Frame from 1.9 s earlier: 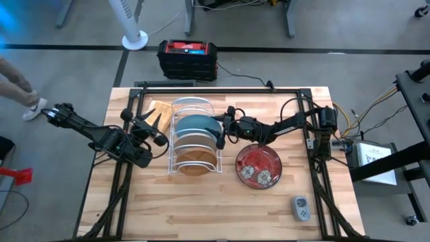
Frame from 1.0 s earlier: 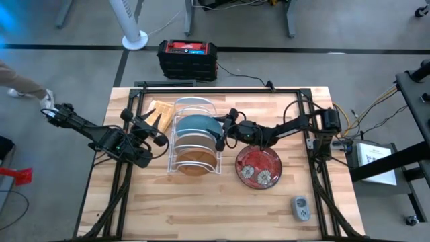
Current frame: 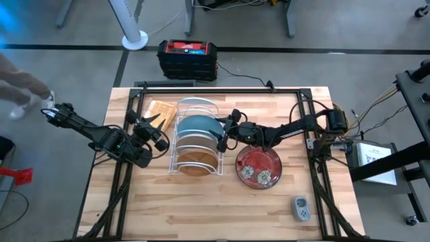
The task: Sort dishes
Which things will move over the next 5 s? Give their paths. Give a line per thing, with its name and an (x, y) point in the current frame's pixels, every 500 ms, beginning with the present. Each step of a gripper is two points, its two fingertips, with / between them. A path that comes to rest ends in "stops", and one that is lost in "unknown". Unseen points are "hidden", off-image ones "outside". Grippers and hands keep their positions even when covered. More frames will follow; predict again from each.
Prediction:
robot's right gripper: (209, 130)/(214, 120) (210, 129)/(216, 118) (211, 130)/(216, 119) (212, 130)/(217, 119) (218, 126)/(224, 116) (224, 126)/(225, 124) (223, 127)/(223, 126) (223, 125)/(223, 125) (223, 125)/(223, 125) (219, 127)/(219, 127) (226, 124)/(226, 124)

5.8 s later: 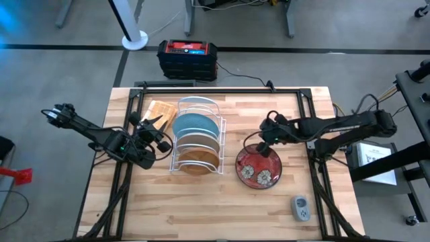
robot's left gripper: (163, 116)/(167, 120) (163, 116)/(167, 120) (163, 116)/(167, 120) (189, 136)/(191, 142) (217, 151)/(218, 157) (237, 167)/(237, 173) (235, 184)/(235, 191) (224, 212)/(224, 214) (235, 209)/(235, 209) (246, 204)/(246, 204) (249, 197)/(249, 197)
robot's right gripper: (260, 136)/(260, 136) (265, 147)/(266, 144) (267, 151)/(269, 146) (266, 152)/(269, 146) (266, 147)/(268, 142) (269, 149)/(271, 146) (271, 150)/(273, 146) stops

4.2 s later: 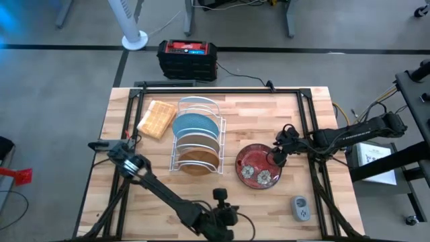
robot's left gripper: (239, 207)/(239, 207) (248, 201)/(248, 201) (251, 193)/(251, 193) (253, 188)/(253, 188) (253, 184)/(253, 184) (254, 181)/(254, 181) stops
robot's right gripper: (270, 150)/(273, 145) (270, 150)/(273, 144) (270, 150)/(273, 144) (269, 148)/(273, 142) (268, 149)/(271, 144) (266, 153)/(269, 147) (266, 155)/(269, 150) (266, 158)/(268, 155) (266, 153)/(266, 153) (266, 156)/(266, 156) (267, 158)/(267, 158)

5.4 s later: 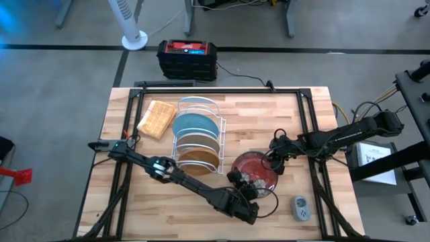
robot's left gripper: (253, 180)/(253, 180) (247, 187)/(247, 187) (244, 187)/(244, 187) (244, 185)/(244, 185) (244, 184)/(244, 184) (245, 183)/(245, 183) (247, 184)/(247, 184) (250, 185)/(250, 185) (252, 185)/(252, 185) stops

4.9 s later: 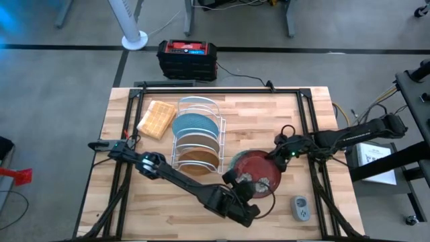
red floral plate: (257, 174) (261, 173) (261, 172) (262, 171) (262, 170) (262, 169) (262, 169) (260, 169) (254, 167) (243, 156) (229, 142)
robot's left gripper: (253, 185)/(253, 185) (253, 183)/(253, 183) (253, 179)/(253, 179) (251, 176)/(251, 176) (247, 177)/(249, 179) (235, 169)/(243, 178) (237, 167)/(247, 177) (240, 161)/(248, 169) (241, 162)/(241, 163) (232, 155)/(233, 156) (221, 145)/(222, 146)
robot's right gripper: (266, 157)/(266, 157) (270, 156)/(270, 155) (270, 155)/(270, 155) (270, 153)/(270, 153) (270, 147)/(270, 147) (273, 150)/(273, 150) (275, 149)/(275, 149) (273, 150)/(273, 150) (267, 154)/(267, 153) (269, 153)/(268, 143) (259, 146)/(260, 132)

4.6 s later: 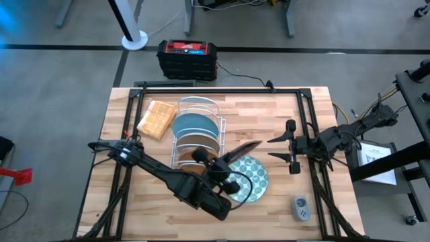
red floral plate: (241, 153) (227, 139) (223, 137) (226, 142) (226, 147) (219, 146) (214, 136) (219, 140) (219, 139) (219, 137) (223, 128)
robot's left gripper: (229, 152)/(230, 153) (218, 141)/(218, 141) (223, 128)/(223, 129) (229, 145)/(229, 146) (215, 141)/(215, 141) (207, 138)/(207, 139) (201, 129)/(201, 130) (206, 133)/(206, 134) (208, 133)/(208, 133) (206, 127)/(208, 133) (197, 114)/(204, 125)
robot's right gripper: (269, 153)/(268, 142) (255, 142)/(256, 128) (256, 131)/(256, 117) (267, 147)/(263, 133) (258, 150)/(255, 135) (246, 146)/(244, 131) (250, 138)/(251, 123) (237, 143)/(236, 127) (233, 133)/(233, 130) (233, 131)/(233, 130) (240, 120)/(240, 119)

